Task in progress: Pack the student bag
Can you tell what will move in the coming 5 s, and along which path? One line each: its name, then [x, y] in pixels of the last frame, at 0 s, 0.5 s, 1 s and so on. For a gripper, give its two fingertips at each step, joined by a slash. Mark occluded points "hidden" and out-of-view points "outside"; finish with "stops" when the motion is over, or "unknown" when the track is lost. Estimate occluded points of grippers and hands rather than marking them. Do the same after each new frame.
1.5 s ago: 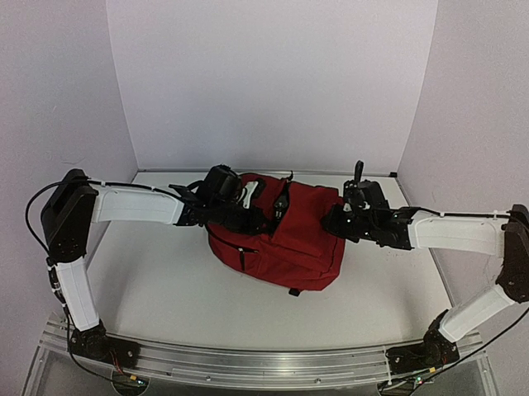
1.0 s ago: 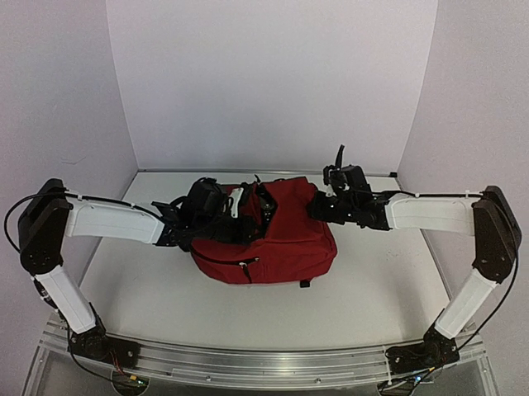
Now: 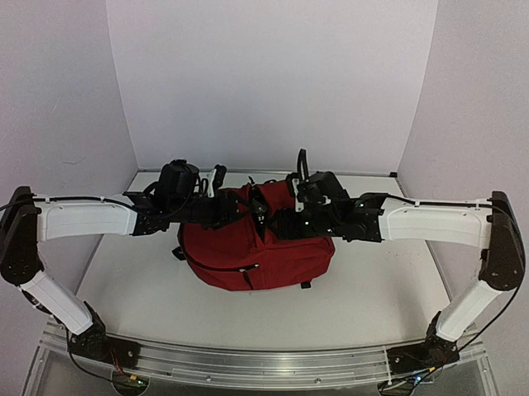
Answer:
small shiny black item: [260, 210] [262, 210] [265, 210] [267, 210] [268, 209] [267, 209] [267, 209] [271, 207] hidden hidden hidden
robot's left gripper: [242, 217]/[255, 210] [248, 211]/[258, 206] [254, 212]/[261, 208] [256, 212]/[261, 210] [268, 208]/[273, 205] [239, 206]/[251, 199] [251, 215]/[259, 210] [262, 215]/[268, 210] [268, 211]/[275, 205] [260, 213]/[270, 206] [228, 209]/[245, 198]
robot's right gripper: [271, 224]/[290, 223] [272, 217]/[286, 217] [280, 214]/[280, 214] [283, 205]/[283, 205] [280, 207]/[280, 207] [262, 204]/[274, 205] [270, 197]/[283, 199] [279, 211]/[280, 211] [286, 205]/[286, 205] [266, 206]/[282, 206] [268, 163]/[284, 166]

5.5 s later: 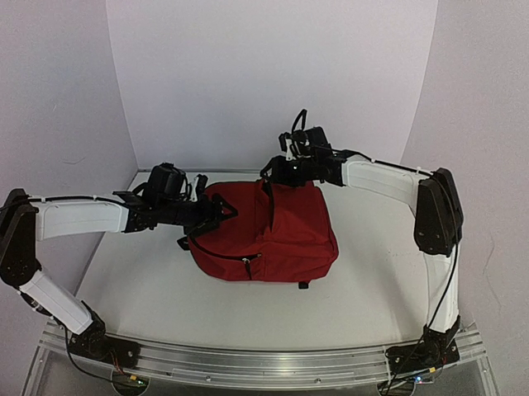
red backpack: [263, 232] [263, 232] [263, 232] [263, 232] [264, 234] [266, 236] [268, 239] [269, 241] [272, 241] [272, 243] [270, 248]
robot's left gripper: [219, 225]/[236, 213] [216, 230]/[233, 218] [215, 231]/[233, 218] [240, 199]/[253, 190] [249, 199]/[255, 194] [250, 195]/[259, 186] [264, 191]/[272, 177] [273, 193]/[276, 182] [277, 188]/[278, 187] [276, 188]/[276, 188] [266, 183]/[266, 183]
robot's right gripper: [263, 175]/[273, 177] [259, 176]/[267, 178] [262, 176]/[262, 176] [268, 172]/[268, 172] [270, 183]/[270, 183] [277, 184]/[277, 184] [277, 184]/[277, 184] [278, 186]/[278, 186] [278, 186]/[278, 186] [277, 193]/[277, 193] [266, 213]/[266, 213]

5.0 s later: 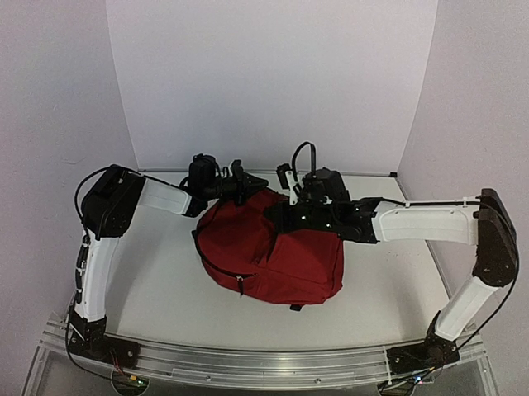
red backpack: [270, 248] [268, 261] [269, 263] [269, 263] [269, 263] [269, 261] [265, 253] [264, 247] stops
robot's left gripper: [266, 183]/[266, 183] [259, 189]/[263, 179] [269, 205]/[281, 194] [270, 219]/[282, 211] [279, 222]/[280, 222] [277, 219]/[277, 219] [263, 208]/[264, 208] [244, 194]/[252, 186] [171, 163]/[192, 151] [92, 209]/[113, 190] [84, 223]/[109, 209]
robot's right gripper: [266, 213]/[266, 213] [273, 225]/[273, 225] [273, 226]/[273, 226] [273, 226]/[273, 226] [271, 230]/[271, 230] [265, 240]/[265, 240] [258, 256]/[258, 256] [232, 258]/[263, 250] [295, 188]/[326, 192] [376, 183]/[402, 195] [390, 197]/[417, 206]

